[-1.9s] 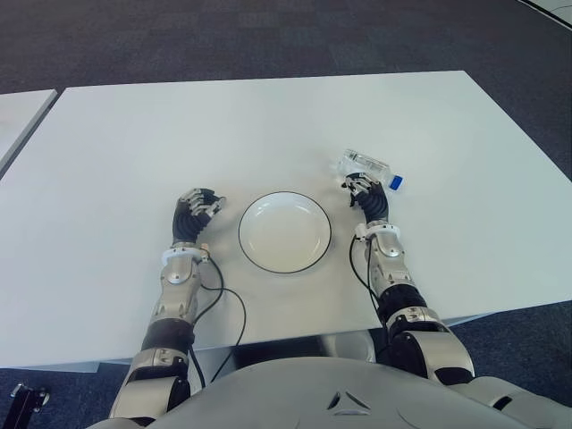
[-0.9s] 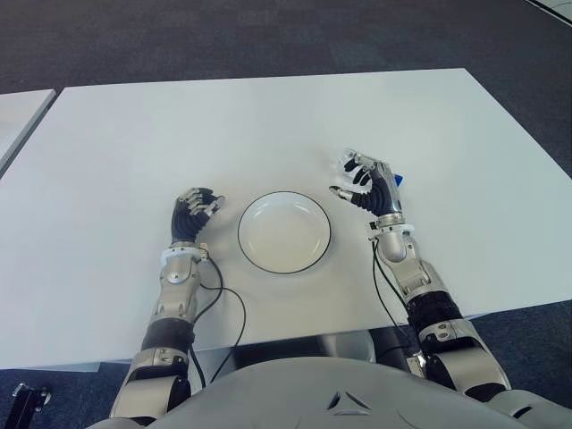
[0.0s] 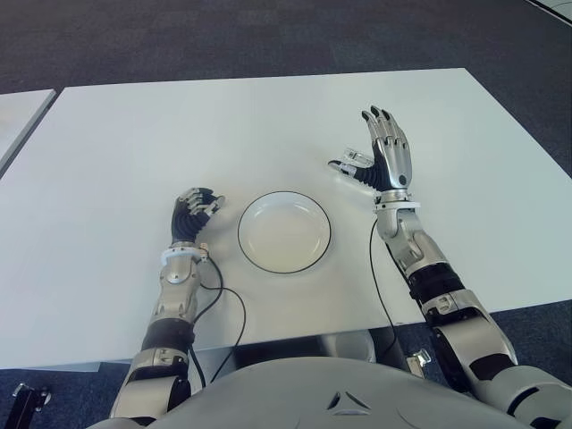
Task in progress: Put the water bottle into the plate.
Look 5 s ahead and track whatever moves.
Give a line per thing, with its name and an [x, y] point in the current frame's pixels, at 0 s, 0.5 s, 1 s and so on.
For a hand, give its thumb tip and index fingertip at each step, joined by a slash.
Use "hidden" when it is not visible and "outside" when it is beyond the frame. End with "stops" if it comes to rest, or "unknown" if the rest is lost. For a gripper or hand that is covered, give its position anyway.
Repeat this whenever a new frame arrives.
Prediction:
clear water bottle with blue cap: [368, 170] [368, 170] [368, 170] [368, 170] [367, 173] [367, 176] [370, 177] [368, 175] [365, 173] [358, 168] [348, 150]
right robot hand: [328, 163]/[363, 113] [330, 151]/[361, 119] [332, 162]/[361, 137] [334, 173]/[360, 153] [336, 180]/[362, 157] [339, 187]/[363, 162] [346, 191]/[367, 161] [345, 187]/[368, 161] [341, 184]/[366, 159] [331, 180]/[360, 156] [319, 160]/[349, 128]

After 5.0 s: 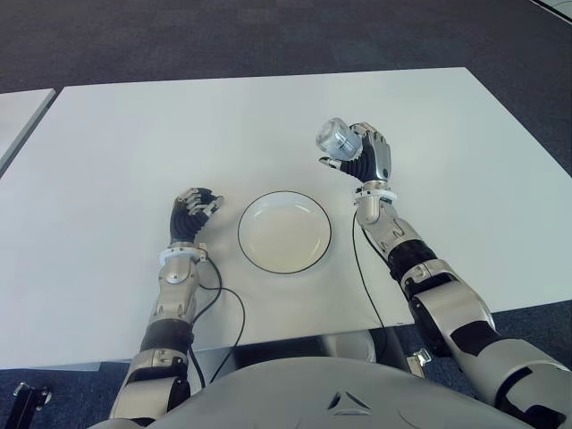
clear water bottle with blue cap: [348, 150] [325, 147] [300, 177] [291, 202] [292, 225] [292, 231] [292, 234] [294, 239] stops
right robot hand: [319, 160]/[349, 128] [299, 164]/[324, 120] [283, 198]/[292, 151] [282, 226]/[279, 180] [289, 250]/[278, 206] [293, 257]/[272, 213] [289, 258]/[266, 208] [273, 251]/[262, 204] [270, 235]/[267, 184] [269, 218]/[273, 161] [300, 194]/[326, 128]

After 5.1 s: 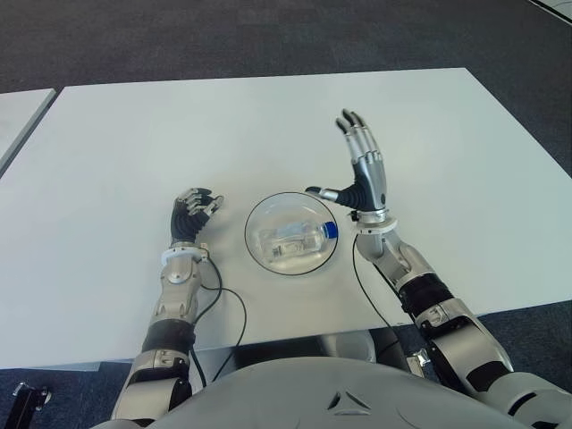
right robot hand: [306, 189]/[337, 122] [337, 169]/[390, 117] [340, 170]/[378, 134] [343, 170]/[366, 151] [344, 174]/[355, 165] [338, 186]/[347, 179] [339, 188]/[346, 183] stops

